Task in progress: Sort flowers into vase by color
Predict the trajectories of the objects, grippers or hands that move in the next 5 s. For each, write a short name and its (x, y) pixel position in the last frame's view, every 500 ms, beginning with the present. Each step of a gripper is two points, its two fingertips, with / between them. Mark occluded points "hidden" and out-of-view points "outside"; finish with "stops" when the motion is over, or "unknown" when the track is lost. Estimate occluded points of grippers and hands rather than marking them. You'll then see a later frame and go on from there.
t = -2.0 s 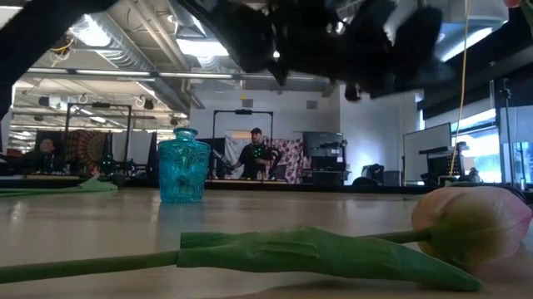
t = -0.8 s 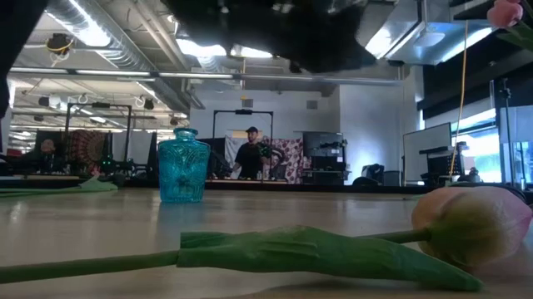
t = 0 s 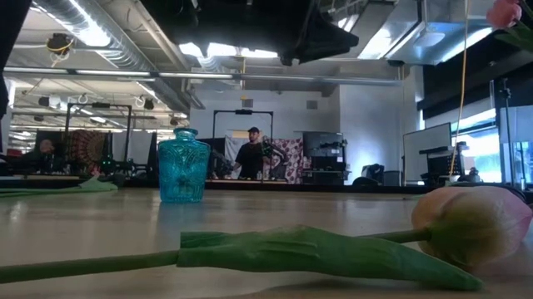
black tulip: (441, 197) (441, 197) (441, 197) (441, 197) (441, 197) (441, 197) (441, 196) (440, 195) (439, 193) (414, 138) (396, 54)
left gripper: (358, 38)/(351, 49) (361, 38)/(353, 51) (362, 53)/(353, 65) (363, 47)/(354, 61) (363, 47)/(354, 61) (362, 48)/(353, 62) (359, 54)/(350, 70) (353, 60)/(345, 75) (347, 65)/(340, 80) (346, 68)/(338, 83) (352, 66)/(339, 78)
right gripper: outside outside (403, 67)/(417, 72) (410, 79)/(426, 84) (426, 119)/(442, 123) (438, 169)/(453, 169) (438, 190)/(451, 190) (437, 191)/(448, 191) (437, 191)/(444, 191) (411, 139)/(416, 140) (390, 51)/(394, 55)

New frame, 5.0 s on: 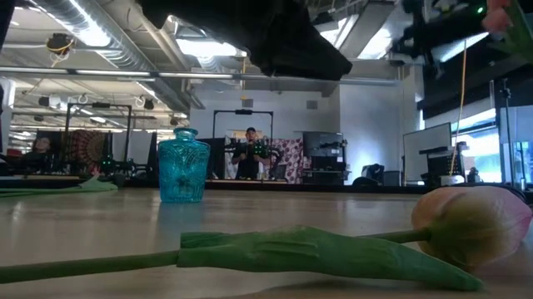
black tulip: (396, 54) (391, 2) hidden (383, 8) (366, 17) (359, 21) (346, 31) (326, 25) hidden (202, 25) (205, 40)
bunch of pink tulips: (513, 32) (513, 32) (513, 32) (509, 32) (504, 34) (502, 35) (496, 37) (503, 34) (511, 31) stops
left gripper: (352, 66)/(339, 78) outside outside outside (350, 0)/(341, 0) (353, 0)/(346, 0) (340, 0)/(337, 2) outside outside (209, 2)/(204, 2) (211, 16)/(206, 16)
right gripper: (390, 51)/(394, 55) outside outside outside (358, 4)/(362, 8) (354, 12)/(358, 17) (343, 18)/(348, 27) (360, 0)/(363, 10) outside outside outside

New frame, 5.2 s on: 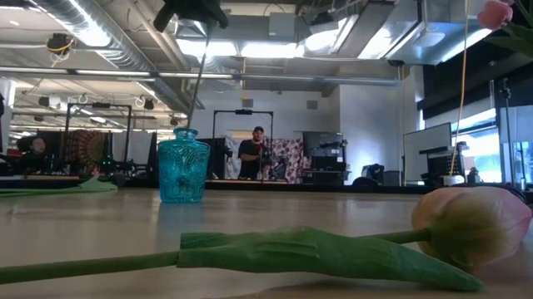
black tulip: (206, 46) (197, 79) (198, 89) (200, 99) stops
black tulip: (67, 187) (67, 187) (67, 187) (67, 187) (67, 187) (66, 187) (83, 172) (124, 111) (169, 39) (197, 40) (206, 58)
pink tulip: (21, 193) (21, 193) (21, 193) (21, 193) (21, 193) (21, 193) (21, 178) (26, 182) (32, 192) stops
left gripper: (212, 22)/(207, 22) (219, 32)/(185, 33) (144, 90)/(134, 90) (70, 149)/(83, 146) (64, 175)/(84, 174) (74, 186)/(88, 187) (125, 144)/(133, 142) (156, 80)/(159, 78) (180, 13)/(177, 13) (202, 0)/(198, 2) (220, 18)/(216, 22)

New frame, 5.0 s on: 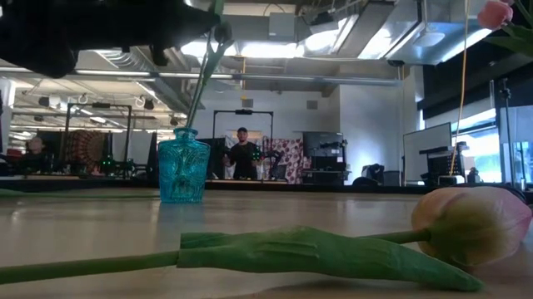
black tulip: (206, 58) (202, 64) (200, 70) (202, 86) (202, 86) (202, 86) hidden hidden hidden (202, 86) (202, 86)
pale pink tulip: (316, 248) (316, 248) (316, 248) (316, 248) (316, 248) (316, 248) (311, 256) (303, 253) (296, 243) hidden (310, 2)
left gripper: (220, 18)/(216, 22) (216, 31)/(211, 35) (205, 32)/(198, 39) (190, 24)/(182, 41) outside (328, 37)/(316, 98) (342, 177)/(319, 189) (326, 268)/(306, 251) (293, 266)/(287, 253) outside outside

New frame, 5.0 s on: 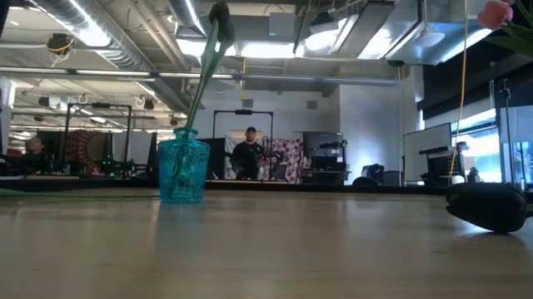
pale pink tulip: (310, 2) (310, 7) (303, 7) (307, 5) (311, 4) (311, 4) (319, 2) (322, 2) hidden hidden hidden

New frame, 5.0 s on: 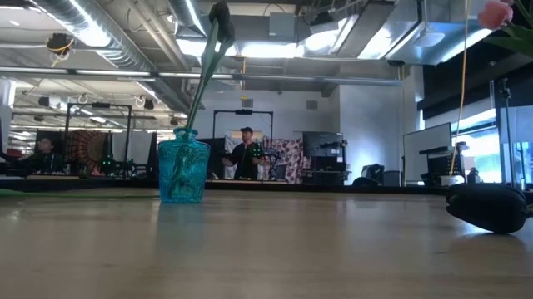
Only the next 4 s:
pink tulip: (33, 194) (33, 194) (33, 194) (33, 194) (33, 194) (33, 192) (31, 172) (93, 97) (112, 26)
left gripper: outside outside outside (190, 21)/(171, 15) (23, 155)/(31, 147) (0, 192)/(4, 188) (8, 178)/(14, 176) (95, 99)/(100, 94) outside

